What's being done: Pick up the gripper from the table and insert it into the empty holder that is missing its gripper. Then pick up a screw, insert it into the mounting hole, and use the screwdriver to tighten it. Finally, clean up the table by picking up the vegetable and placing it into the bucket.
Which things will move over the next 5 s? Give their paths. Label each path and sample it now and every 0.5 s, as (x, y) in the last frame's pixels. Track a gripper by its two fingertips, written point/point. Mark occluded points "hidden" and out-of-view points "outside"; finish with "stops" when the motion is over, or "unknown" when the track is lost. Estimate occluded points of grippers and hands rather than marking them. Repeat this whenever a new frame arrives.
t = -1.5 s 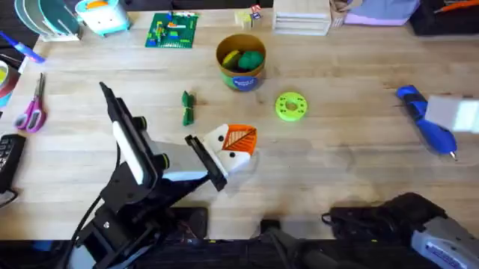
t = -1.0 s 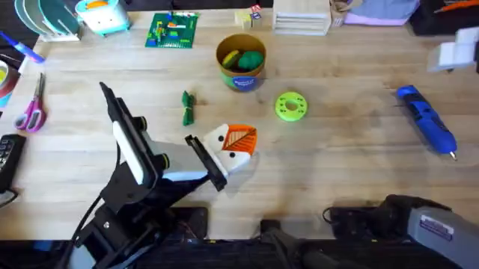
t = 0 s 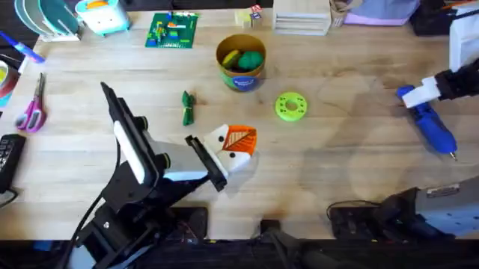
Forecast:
blue electric screwdriver: (428, 121) (428, 121) (427, 121) (426, 113) (421, 74) (417, 35) (372, 17) (269, 33) (223, 45) (215, 54) (207, 64)
right gripper: (409, 108)/(442, 91) (407, 107)/(435, 94) (405, 107)/(427, 97) (404, 106)/(421, 99) outside outside outside (204, 24)/(215, 7) (199, 32)/(210, 15) (191, 46)/(202, 28) (183, 60)/(195, 40)

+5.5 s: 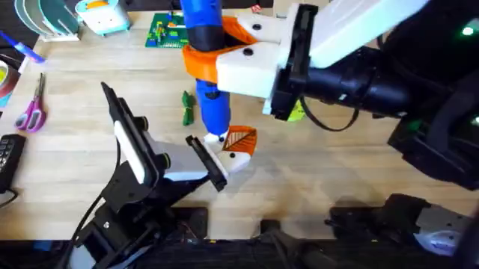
blue electric screwdriver: (209, 61) (212, 66) (211, 63) (210, 61) (210, 65) (232, 40) (287, 39) (332, 62) (347, 77) hidden (340, 73)
left gripper: (254, 128)/(256, 131) (254, 128)/(256, 131) (254, 128)/(256, 131) (254, 128)/(256, 131) (254, 128)/(257, 131) (254, 128)/(257, 131) (254, 128)/(257, 131) (254, 128)/(257, 131) (253, 127)/(258, 133) (249, 122)/(263, 139) (229, 110)/(261, 143)
right gripper: (184, 55)/(195, 36) (188, 60)/(199, 40) (186, 57)/(197, 37) (185, 55)/(196, 35) (187, 58)/(198, 39) (212, 21)/(223, 13) (268, 30)/(280, 22) (315, 67)/(321, 51) (329, 88)/(332, 60) (323, 86)/(335, 46) (323, 62)/(358, 33)

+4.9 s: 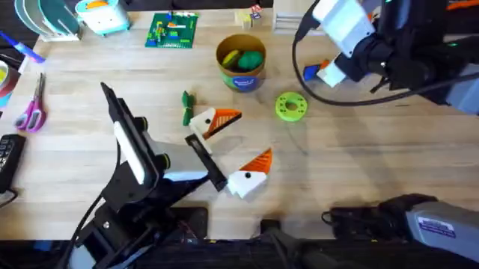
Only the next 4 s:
green toy vegetable bundle: (188, 108) (188, 108) (188, 108) (188, 108) (188, 108) (188, 107) (195, 82) (225, 21) (236, 52)
left gripper: (241, 113)/(270, 148) (180, 99)/(224, 122) (141, 82)/(190, 94) (147, 94)/(197, 100) (156, 105)/(203, 107) (171, 109)/(203, 110) (187, 83)/(199, 85) (215, 16)/(231, 19) (216, 45)/(251, 49)
right gripper: (324, 63)/(359, 34) (316, 58)/(354, 30) (311, 55)/(350, 26) stops

